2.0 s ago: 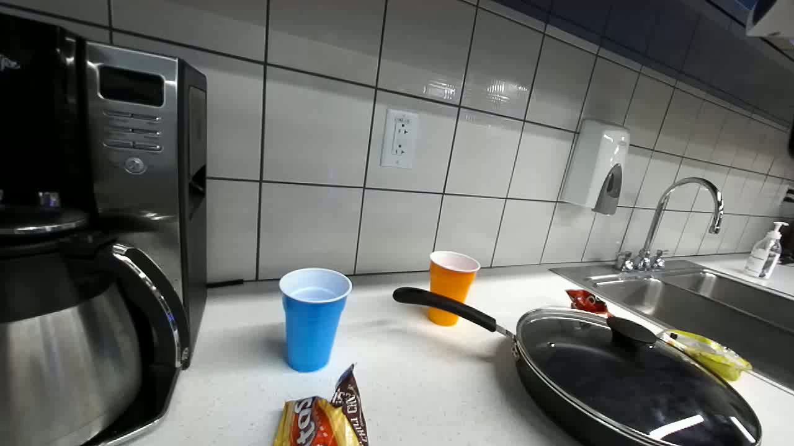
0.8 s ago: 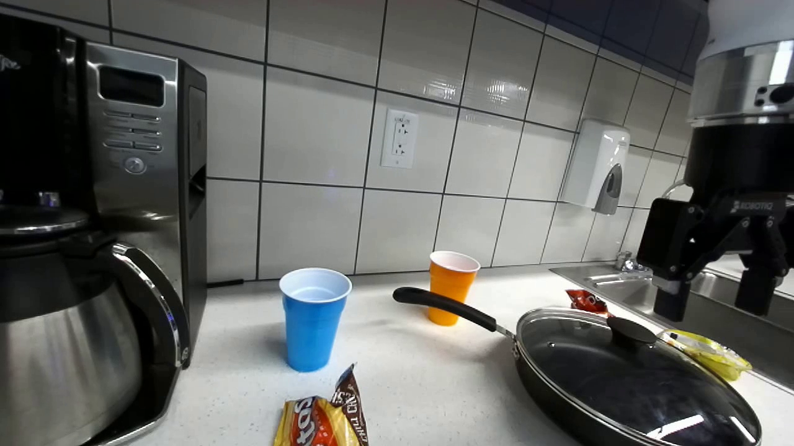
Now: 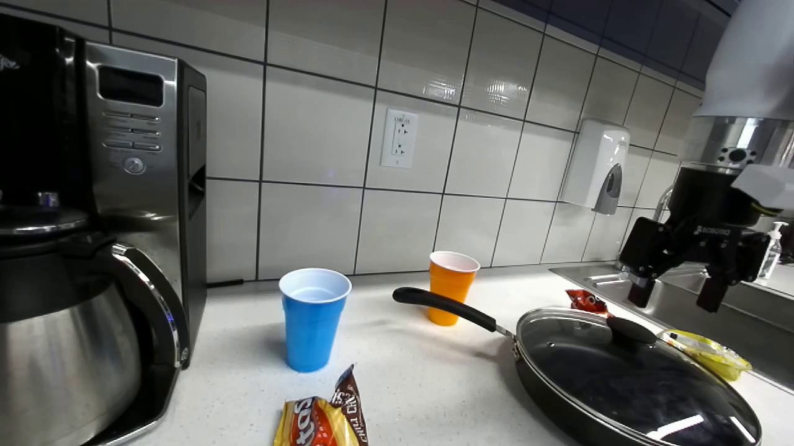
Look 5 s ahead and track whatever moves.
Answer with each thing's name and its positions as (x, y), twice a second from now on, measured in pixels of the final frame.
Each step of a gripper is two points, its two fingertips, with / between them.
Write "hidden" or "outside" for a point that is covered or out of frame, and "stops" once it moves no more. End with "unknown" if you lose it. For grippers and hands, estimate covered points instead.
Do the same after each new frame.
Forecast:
glass pan lid with black knob: (633, 373) (633, 373) (633, 373) (633, 373) (633, 373) (633, 373) (633, 373) (633, 370) (632, 361) (615, 373) (571, 402)
gripper: (702, 309)/(639, 304) (689, 327)/(627, 322) (685, 337)/(624, 331) (678, 338)/(618, 333) (666, 340)/(607, 335) (655, 339)/(597, 335) (645, 343)/(604, 340) (645, 340)/(608, 339) (644, 313)/(607, 315) (619, 320)/(584, 327) (584, 349)/(552, 369)

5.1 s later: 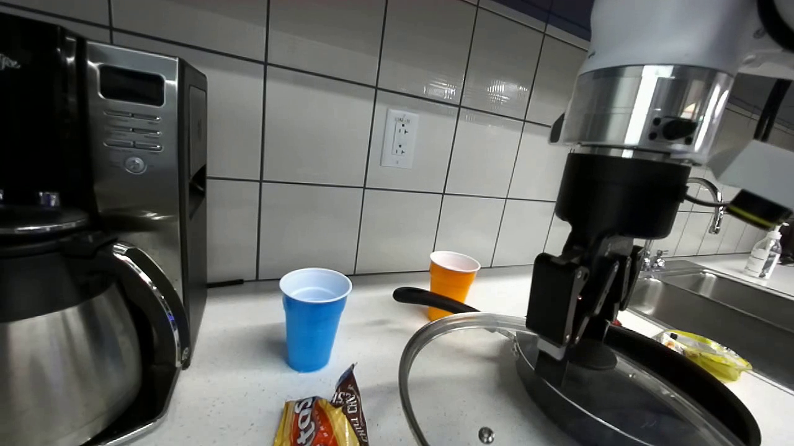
glass pan lid with black knob: (564, 406) (518, 438) (495, 445) (477, 445) (460, 445) (455, 444) (463, 442) stops
yellow Fritos bag: (314, 434) (314, 434) (305, 433) (293, 432) (282, 431) (275, 430) stops
brown candy packet: (349, 406) (349, 404) (334, 399) (315, 392) (298, 386) (289, 383) (279, 385) stops
gripper: (580, 357)/(549, 379) (549, 424)/outside outside outside outside outside outside (489, 406)/outside (470, 368)/(427, 411) (470, 367)/(427, 410) (464, 370)/(421, 415)

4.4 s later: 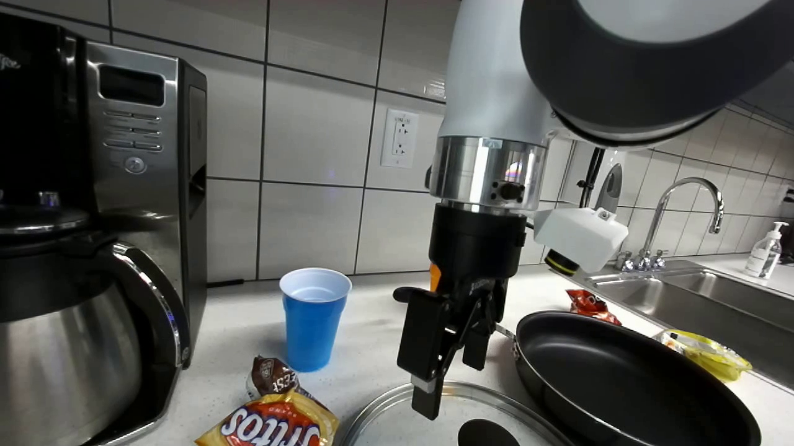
yellow Fritos bag: (269, 432) (269, 432) (269, 432) (269, 432) (269, 432) (269, 432) (267, 432) (269, 423) (277, 414) (341, 376) (417, 356)
brown candy packet: (279, 385) (279, 385) (279, 385) (279, 385) (279, 385) (279, 385) (277, 387) (262, 382) (264, 374) (324, 335) (397, 314)
gripper: (470, 367)/(427, 410) (468, 370)/(425, 414) (428, 356)/(383, 399) (376, 362)/(327, 412) (334, 360)/(285, 411) (305, 365)/(253, 419) (287, 382)/(255, 415) (268, 394)/(266, 397) (273, 386)/(272, 387) (330, 346)/(329, 347) (402, 325)/(401, 325)

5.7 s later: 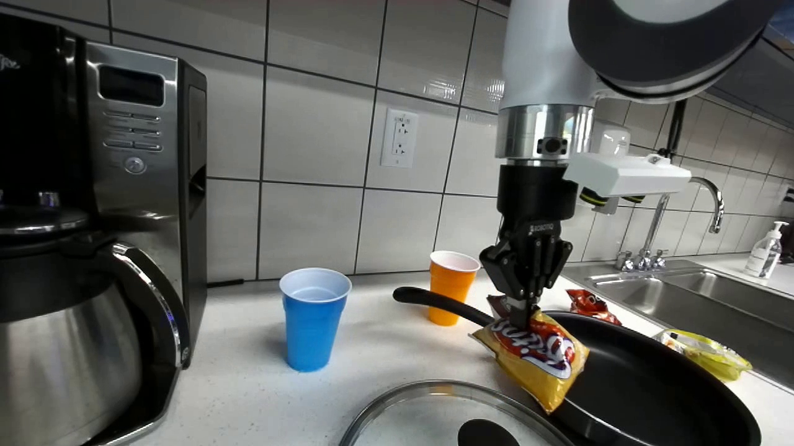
yellow Fritos bag: (536, 354) (590, 346) (633, 340) (634, 341) (615, 355) (599, 374) (586, 391) stops
brown candy packet: (512, 312) (568, 309) (613, 306) (617, 308) (600, 319) (586, 338) (574, 353) stops
gripper: (520, 327)/(519, 327) (583, 318)/(582, 318) (627, 317)/(626, 317) (625, 318)/(624, 318) (603, 329)/(603, 329) (586, 341)/(581, 343) (599, 333)/(573, 342) (615, 301)/(578, 310) (634, 287)/(589, 291) (649, 285)/(598, 290) (648, 285)/(598, 290)

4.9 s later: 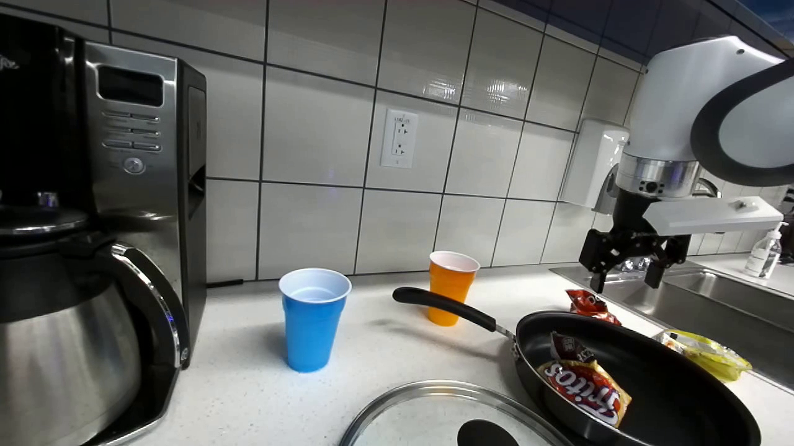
red Doritos bag: (595, 311) (595, 311) (595, 311) (595, 311) (595, 311) (595, 311) (597, 312) (599, 313) (607, 312) (610, 290) (609, 292)
gripper: (648, 285)/(598, 290) (646, 289)/(591, 290) (639, 297)/(584, 294) (638, 306)/(585, 301) (627, 309)/(575, 300) (611, 308)/(562, 298) (602, 311)/(561, 302) (597, 312)/(584, 310) (605, 312)/(604, 312) (607, 282)/(606, 282) (594, 263)/(593, 263)

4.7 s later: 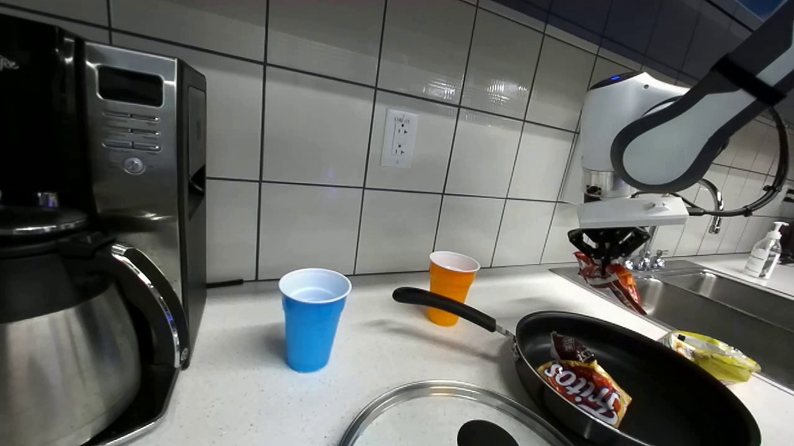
red Doritos bag: (610, 280) (608, 297) (605, 315) (603, 333) (602, 357) (603, 364) stops
gripper: (605, 273)/(604, 273) (586, 262)/(585, 262) (576, 281)/(575, 282) (599, 324)/(598, 324) (610, 334)/(596, 339) (628, 310)/(585, 322) (653, 298)/(598, 307) (688, 308)/(628, 311) (736, 322)/(665, 319) outside/(718, 333) outside/(737, 333)

